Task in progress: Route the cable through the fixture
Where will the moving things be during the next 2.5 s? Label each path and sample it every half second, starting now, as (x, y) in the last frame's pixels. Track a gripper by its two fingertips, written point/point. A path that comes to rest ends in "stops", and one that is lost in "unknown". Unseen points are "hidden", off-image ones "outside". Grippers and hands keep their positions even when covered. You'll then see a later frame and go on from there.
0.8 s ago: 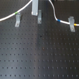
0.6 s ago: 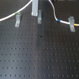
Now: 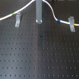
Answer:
white cable with colored bands: (39, 7) (39, 8) (39, 8) (39, 10) (39, 12) (39, 13)
robot gripper: outside (37, 8)/(37, 5) (36, 9)/(36, 6) (35, 12)/(36, 9) (36, 14)/(36, 12) (36, 16)/(37, 13)

